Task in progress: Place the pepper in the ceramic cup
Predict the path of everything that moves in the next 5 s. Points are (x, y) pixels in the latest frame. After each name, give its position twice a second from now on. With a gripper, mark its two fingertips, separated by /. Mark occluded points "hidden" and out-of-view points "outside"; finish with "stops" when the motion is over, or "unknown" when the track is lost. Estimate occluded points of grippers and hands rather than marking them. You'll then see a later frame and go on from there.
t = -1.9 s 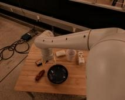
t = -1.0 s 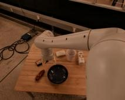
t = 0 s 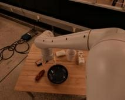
dark red pepper: (40, 75) (40, 75) (40, 75) (40, 75) (40, 75) (40, 75) (40, 75) (40, 75) (41, 75) (41, 71) (45, 64)
robot's right gripper: (44, 66)/(56, 65) (42, 66)/(54, 65) (37, 68)/(49, 67) (34, 72)/(46, 70) (33, 75)/(45, 73) (34, 75)/(45, 74) (35, 76)/(46, 75) (36, 76)/(46, 75) (41, 75)/(42, 75) (41, 71)/(42, 71) (45, 63)/(46, 63)

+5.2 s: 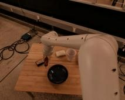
dark red pepper: (46, 61) (51, 55) (55, 52) (58, 50) (60, 49) (61, 49) (61, 49) (64, 48) (66, 48) (67, 50) (67, 50)
robot's right gripper: (46, 60)/(47, 60) (51, 54)/(51, 54) (55, 52)/(56, 52) (59, 49)/(59, 50) (61, 50)/(62, 50) (62, 50)/(62, 50) (62, 50)/(63, 50) (64, 50)/(65, 50) (66, 50)/(67, 51) (67, 52)/(67, 53) (68, 54)/(68, 54)

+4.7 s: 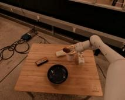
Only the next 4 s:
dark red pepper: (67, 50) (68, 50) (69, 50) (69, 50) (70, 51) (70, 53) (71, 54) (71, 55) (71, 53)
robot's right gripper: (67, 53)/(67, 54) (68, 54)/(68, 54) (69, 53)/(70, 54) (69, 51)/(69, 55) (69, 48)/(70, 59) (69, 47)/(71, 59) (69, 47)/(71, 59) (69, 47)/(71, 59) (68, 47)/(70, 59)

